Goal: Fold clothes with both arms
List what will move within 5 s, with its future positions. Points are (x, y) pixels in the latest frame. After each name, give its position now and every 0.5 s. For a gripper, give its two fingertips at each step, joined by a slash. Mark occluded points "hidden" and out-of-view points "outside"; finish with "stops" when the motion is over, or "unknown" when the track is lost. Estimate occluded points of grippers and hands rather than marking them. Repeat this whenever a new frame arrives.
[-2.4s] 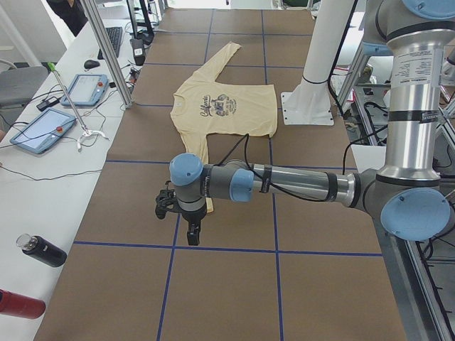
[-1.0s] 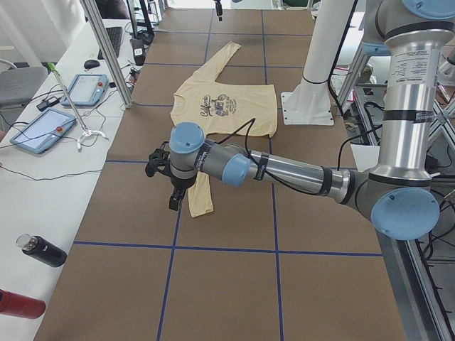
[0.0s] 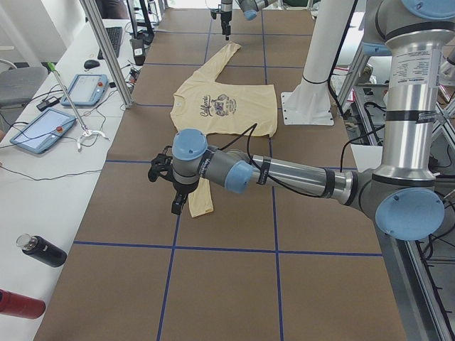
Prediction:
robot's right gripper: (227, 40)/(224, 35) (229, 42)/(226, 37) (230, 44)/(227, 38) (231, 45)/(229, 40) (232, 45)/(230, 42) (232, 45)/(231, 43) (231, 44)/(231, 44) (225, 44)/(225, 44) (209, 45)/(209, 45) (196, 48)/(196, 48) (187, 71)/(187, 71)

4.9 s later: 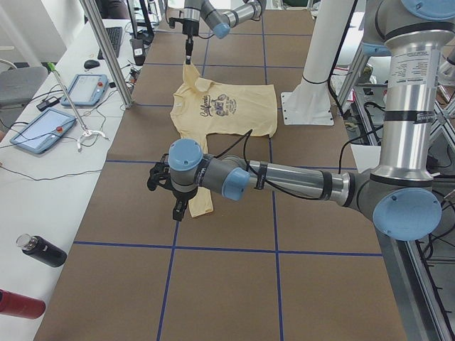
robot's left gripper: (181, 216)/(189, 193) (181, 219)/(189, 196) (180, 221)/(189, 198) (179, 222)/(187, 199) (175, 217)/(183, 195) (185, 202)/(188, 181) (198, 207)/(198, 189) (200, 218)/(200, 201) (202, 218)/(202, 204) (202, 216)/(202, 205) (202, 206)/(202, 205)
robot's right gripper: (188, 63)/(188, 63) (187, 89)/(187, 89) (186, 99)/(186, 99) (183, 104)/(183, 101) (186, 100)/(188, 95) (195, 88)/(197, 80) (211, 65)/(212, 56) (219, 54)/(219, 45) stops

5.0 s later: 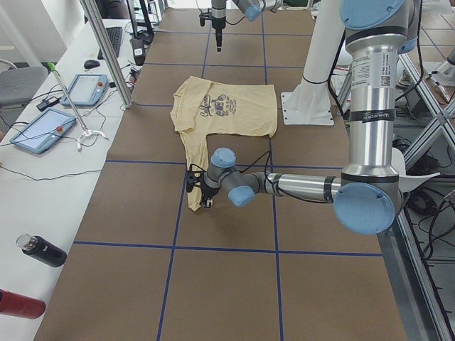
robot's left gripper: (202, 205)/(202, 205) (206, 184)/(206, 183) (201, 139)/(201, 139) (198, 88)/(198, 88) (208, 70)/(208, 69) (204, 78)/(204, 78) (210, 82)/(210, 82) (218, 89)/(218, 83) (219, 89)/(218, 74) (219, 92)/(218, 77) (219, 101)/(217, 85)
robot's right gripper: (219, 51)/(219, 43) (221, 51)/(220, 43) (227, 49)/(226, 40) (230, 48)/(228, 39) (231, 48)/(228, 39) (230, 50)/(228, 41) (229, 52)/(227, 43) (229, 52)/(226, 43) (227, 53)/(225, 45) (225, 55)/(223, 47) (232, 64)/(231, 58)

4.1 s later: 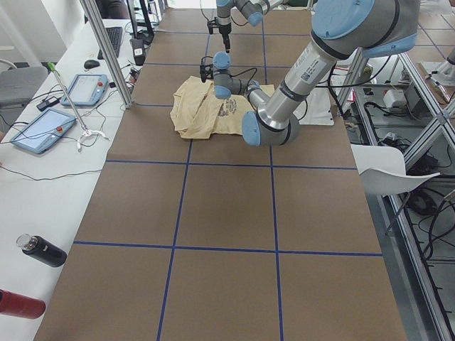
robot's left gripper: (219, 90)/(218, 75) (219, 93)/(218, 78) (219, 102)/(217, 87) (221, 109)/(218, 93) (223, 112)/(220, 97) stops
robot's right gripper: (227, 53)/(224, 45) (225, 56)/(223, 48) (234, 66)/(233, 60) (252, 78)/(251, 72) (263, 84)/(262, 77) (269, 86)/(268, 79) (271, 88)/(270, 82) (272, 88)/(272, 82) stops

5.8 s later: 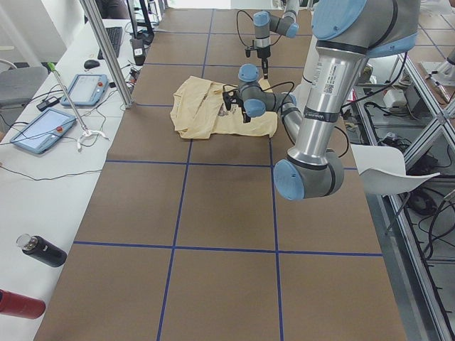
yellow long-sleeved shirt: (222, 109) (222, 109) (222, 109) (222, 109) (222, 109) (223, 108) (225, 107) (228, 107) (227, 108) (221, 108) (212, 107)
robot's left gripper: (244, 122)/(239, 107) (258, 134)/(254, 121) (266, 140)/(262, 127) (268, 139)/(265, 128) (269, 137)/(267, 131) (271, 133)/(271, 133) (275, 131)/(275, 131) (281, 129)/(281, 128) (278, 125)/(278, 125) (249, 116)/(249, 116) (225, 114)/(225, 113)
robot's right gripper: (266, 79)/(266, 79) (265, 79)/(265, 79) (265, 79)/(265, 79) (265, 79)/(265, 79) (264, 79)/(264, 79) (264, 78)/(264, 78) (266, 75)/(266, 75) (273, 67)/(273, 67) (269, 63)/(269, 63) (249, 57)/(249, 57) (224, 54)/(224, 54)

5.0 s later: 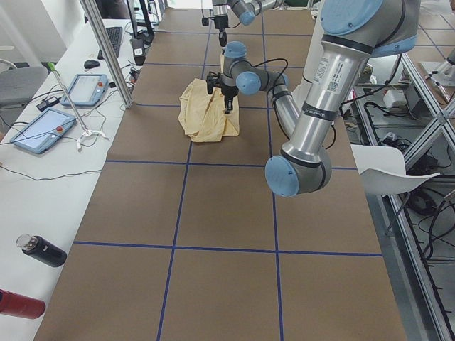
robot's left gripper: (224, 114)/(224, 114) (206, 120)/(206, 120) (200, 127)/(200, 127) (193, 125)/(193, 124) (185, 128)/(185, 127) (184, 135)/(184, 135) (185, 132)/(185, 132) (187, 130)/(187, 129) (188, 131)/(188, 131) (188, 133)/(188, 132) (188, 129)/(188, 128)
robot's right gripper: (222, 54)/(222, 54) (205, 59)/(205, 59) (196, 65)/(196, 65) (193, 71)/(193, 71) (194, 75)/(194, 75) (195, 75)/(195, 75) (193, 73)/(193, 73) (190, 75)/(190, 75) stops

